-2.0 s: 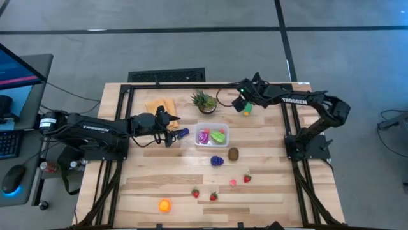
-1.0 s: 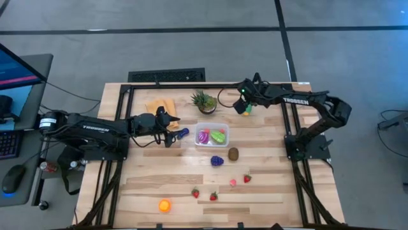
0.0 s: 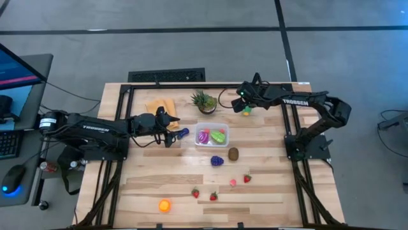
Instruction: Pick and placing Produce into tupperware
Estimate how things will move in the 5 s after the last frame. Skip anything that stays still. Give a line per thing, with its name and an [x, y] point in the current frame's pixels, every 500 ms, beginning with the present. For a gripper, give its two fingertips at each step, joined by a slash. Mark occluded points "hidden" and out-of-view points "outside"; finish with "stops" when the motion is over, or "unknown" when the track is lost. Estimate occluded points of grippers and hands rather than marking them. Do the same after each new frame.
green toy corn: [247, 108] [247, 108] [248, 108] [248, 109] [249, 109] [249, 109] [249, 109] [249, 109] hidden [233, 116] [228, 122]
robot's right gripper: [240, 102]/[249, 99] [245, 102]/[254, 100] [243, 108]/[252, 105] [243, 110]/[252, 107] [244, 110]/[251, 107] [244, 110]/[251, 107] [244, 110]/[251, 107] [243, 110]/[250, 107] [238, 107]/[245, 103] [229, 119]/[234, 112] [222, 126]/[226, 118]

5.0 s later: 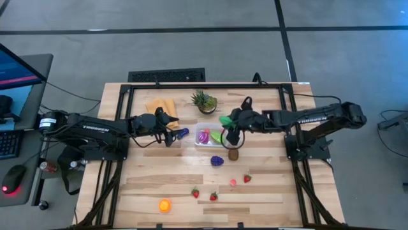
green toy corn: [228, 122] [221, 131] [215, 134] [213, 135] [213, 137] stops
robot's left gripper: [179, 119]/[183, 129] [180, 119]/[184, 129] [180, 119]/[184, 129] [180, 119]/[184, 129] [180, 119]/[184, 129] [180, 119]/[184, 129] [180, 119]/[184, 129] [180, 120]/[184, 130] [178, 124]/[181, 134] [181, 124]/[185, 134] [186, 126]/[190, 136]
robot's right gripper: [222, 126]/[226, 118] [217, 134]/[220, 125] [211, 138]/[213, 129] [210, 141]/[212, 133] [210, 141]/[212, 132] [209, 142]/[212, 131] [218, 135]/[222, 123] [228, 137]/[231, 126] [245, 130]/[250, 120] [251, 124]/[257, 114] [251, 124]/[257, 114]

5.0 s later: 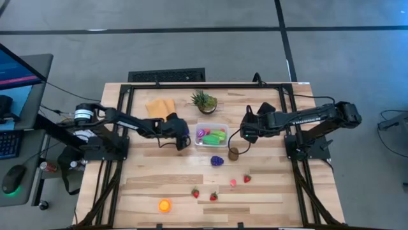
robot's left gripper: [186, 126]/[190, 136] [184, 127]/[188, 137] [185, 129]/[187, 135] [188, 129]/[190, 134] [189, 124]/[191, 130] [189, 121]/[190, 126] [197, 122]/[198, 127] [209, 126]/[209, 133] [213, 126]/[214, 132] [215, 129]/[215, 134] [215, 127]/[215, 137]

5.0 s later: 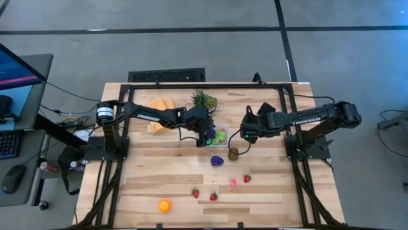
robot's left gripper: [215, 127]/[215, 137] [213, 126]/[213, 136] [197, 126]/[196, 137] [177, 147]/[175, 157] stops
robot's right gripper: [251, 124]/[257, 115] [251, 125]/[257, 115] [250, 125]/[257, 115] [252, 138]/[257, 127] [238, 151]/[244, 141] [232, 147]/[241, 141] [230, 154]/[239, 148] [229, 155]/[237, 149] [229, 158]/[237, 151] [235, 160]/[242, 152] [236, 159]/[242, 152]

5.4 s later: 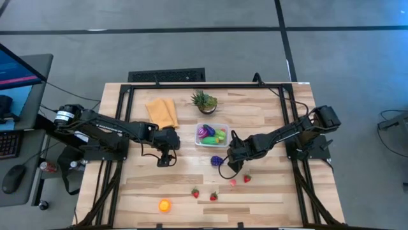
robot's left gripper: [177, 147]/[175, 158] [177, 147]/[175, 157] [177, 147]/[175, 157] [177, 147]/[175, 157] [178, 146]/[177, 156] [183, 139]/[182, 150] [182, 135]/[182, 146] [176, 134]/[177, 147] [172, 135]/[173, 148] stops
robot's right gripper: [236, 160]/[242, 152] [239, 158]/[245, 150] [235, 151]/[241, 142] [221, 142]/[227, 133] [219, 141]/[225, 133] [220, 140]/[225, 132] [218, 140]/[224, 132] [219, 140]/[225, 132] [218, 141]/[223, 133] [216, 143]/[221, 134] [214, 144]/[221, 130]

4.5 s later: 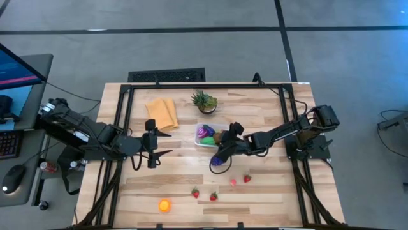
robot's left gripper: [172, 136]/[172, 149] [172, 136]/[172, 149] [171, 135]/[172, 148] [171, 135]/[172, 148] [171, 135]/[172, 148] [171, 135]/[172, 148] [171, 136]/[172, 149] [171, 136]/[172, 149] [171, 138]/[172, 151] [174, 144]/[174, 157] [176, 157]/[174, 169]
robot's right gripper: [216, 143]/[221, 134] [214, 144]/[221, 130] [213, 142]/[219, 130] [214, 139]/[218, 132] [216, 136]/[217, 135] [217, 137]/[218, 137] [218, 139]/[218, 139] [216, 139]/[216, 139] [217, 140]/[218, 139] [241, 147]/[245, 138] [256, 156]/[262, 146]

